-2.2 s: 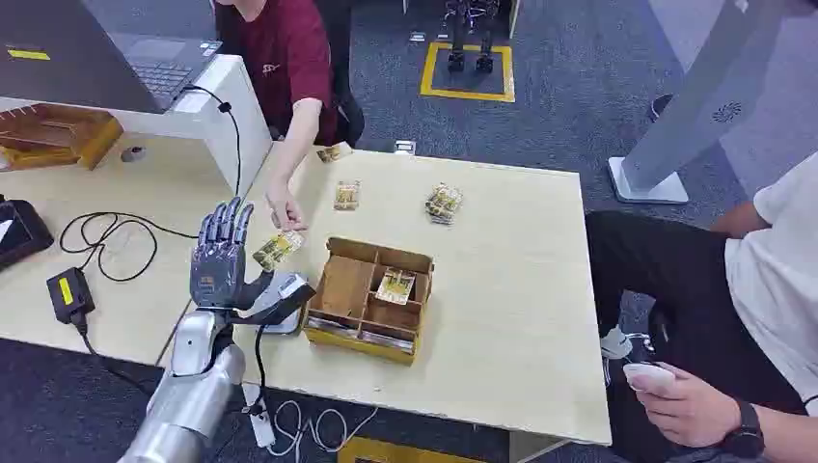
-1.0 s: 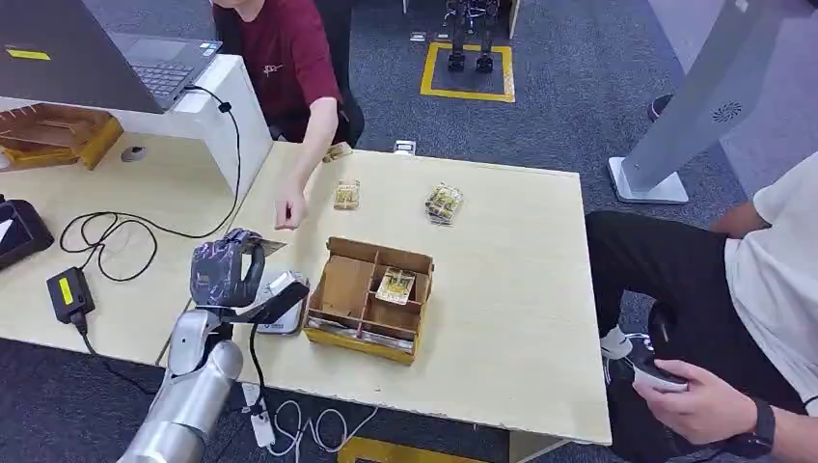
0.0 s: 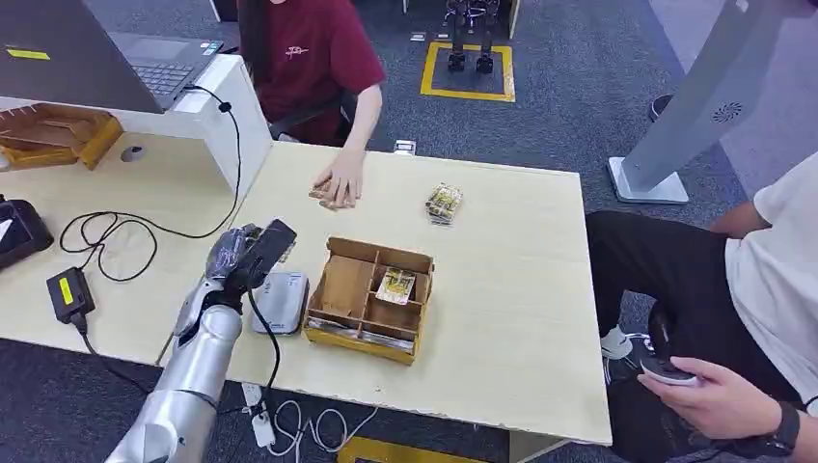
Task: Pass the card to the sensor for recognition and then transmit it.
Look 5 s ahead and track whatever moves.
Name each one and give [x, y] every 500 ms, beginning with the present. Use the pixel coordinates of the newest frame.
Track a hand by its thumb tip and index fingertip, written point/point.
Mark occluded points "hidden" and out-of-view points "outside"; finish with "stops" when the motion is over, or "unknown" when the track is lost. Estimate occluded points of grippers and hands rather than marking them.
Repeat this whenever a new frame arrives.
yellow printed card: [272, 248] [293, 257] [280, 272] [270, 276] [266, 281] [262, 285] [257, 284] [261, 223] [251, 189] [234, 170] [230, 175]
yellow printed card: [336, 198] [280, 170] [280, 170] [286, 169] [297, 171] [305, 172] stops
yellow printed card: [326, 192] [279, 164] [280, 166] [286, 166] [297, 170] [305, 172] stops
white VR controller: [671, 375] [703, 393] [707, 418] [703, 437] [691, 435] [681, 428] [683, 403] [659, 355] [640, 345] [625, 353] [639, 354]
five-fingered robot hand: [265, 251]/[262, 235] [281, 260]/[280, 246] [267, 274]/[266, 260] [258, 278]/[258, 263] [255, 283]/[255, 268] [252, 287]/[253, 271] [252, 288]/[254, 272] [251, 226]/[246, 212] [239, 195]/[231, 180] [221, 179]/[212, 161] [217, 183]/[212, 164]
human hand on the left: [313, 187]/[325, 202] [271, 153]/[265, 171] [266, 161]/[271, 176] [280, 151]/[293, 175] [287, 162]/[295, 179] [294, 168]/[297, 180] [298, 159]/[297, 171] [285, 161]/[284, 175] [269, 157]/[273, 171] [252, 151]/[262, 164] [263, 161]/[256, 176]
human hand on the right: [672, 359]/[640, 377] [703, 379]/[668, 397] [706, 403]/[672, 423] [702, 423]/[671, 445] [688, 421]/[660, 443] [678, 414]/[652, 435] [684, 386]/[652, 407] [653, 334]/[630, 357] [630, 323]/[611, 347] [611, 333]/[594, 358] [635, 336]/[610, 361]

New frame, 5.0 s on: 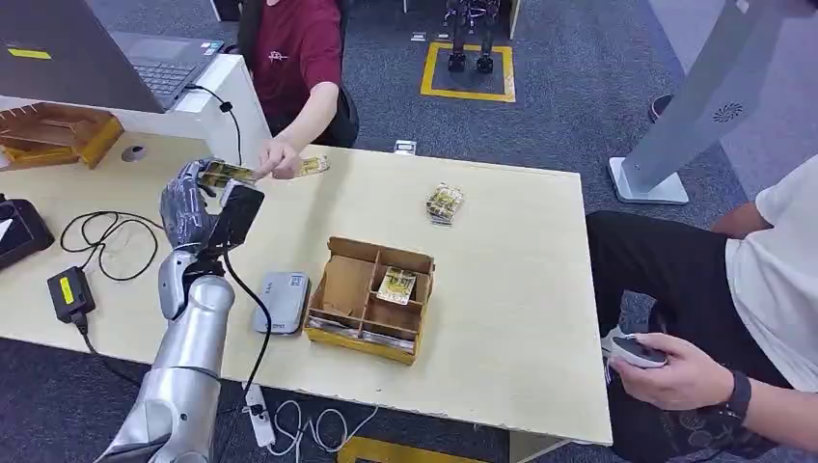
yellow printed card: [230, 175] [274, 171] [300, 171] [285, 176] [276, 176] [279, 173] [290, 168] stops
yellow printed card: [305, 166] [303, 173] [300, 177] [285, 180] [276, 180] [279, 176] [290, 169] stops
yellow printed card: [305, 166] [303, 173] [300, 177] [285, 180] [276, 180] [279, 176] [290, 169] stops
white VR controller: [639, 354] hidden hidden [776, 311] [768, 314] [761, 317] [755, 319] [749, 321] [747, 324] [749, 326] [758, 322]
five-fingered robot hand: [217, 183]/[212, 164] [264, 210]/[238, 154] [301, 262]/[279, 184] [319, 318]/[325, 245] [326, 331]/[337, 264] [325, 335]/[338, 270] [323, 338]/[338, 274] [322, 341]/[338, 277] [321, 344]/[338, 281] [320, 342]/[336, 289] [314, 332]/[323, 306]
human hand on the left: [263, 161]/[256, 176] [294, 165]/[292, 182] [304, 162]/[308, 181] [276, 164]/[285, 180] [265, 169]/[274, 182] [270, 163]/[277, 175] [287, 155]/[291, 168] [293, 147]/[296, 166] stops
human hand on the right: [635, 336]/[610, 361] [734, 304]/[722, 330] [780, 287]/[779, 314] [756, 295]/[760, 320] [740, 300]/[746, 325] [731, 303]/[737, 329] [725, 306]/[731, 331] [719, 311]/[726, 336] [718, 316]/[724, 338] [721, 321]/[725, 340] [732, 315]/[734, 335]

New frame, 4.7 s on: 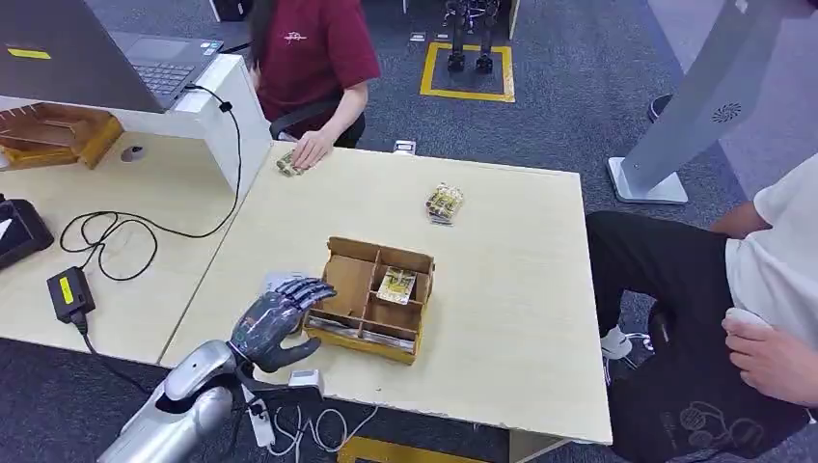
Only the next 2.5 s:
yellow printed card: [334, 327] [331, 327] [318, 271] [305, 214] [245, 143] [230, 159]
white VR controller: [750, 326] [763, 318] [757, 311] [751, 304] [685, 361] [685, 362]
five-fingered robot hand: [320, 340]/[335, 293] [311, 326]/[316, 315] [301, 271]/[308, 261] [291, 215]/[300, 207] [233, 150]/[234, 132] [224, 164]/[221, 150]
human hand on the left: [295, 151]/[293, 166] [294, 152]/[291, 168] [289, 149]/[290, 166] [285, 146]/[289, 165] [280, 121]/[291, 145] [243, 148]/[235, 168]
human hand on the right: [723, 322]/[726, 342] [738, 310]/[739, 330] [735, 309]/[734, 327] [732, 308]/[730, 325] [690, 339]/[668, 370] [690, 340]/[667, 372]

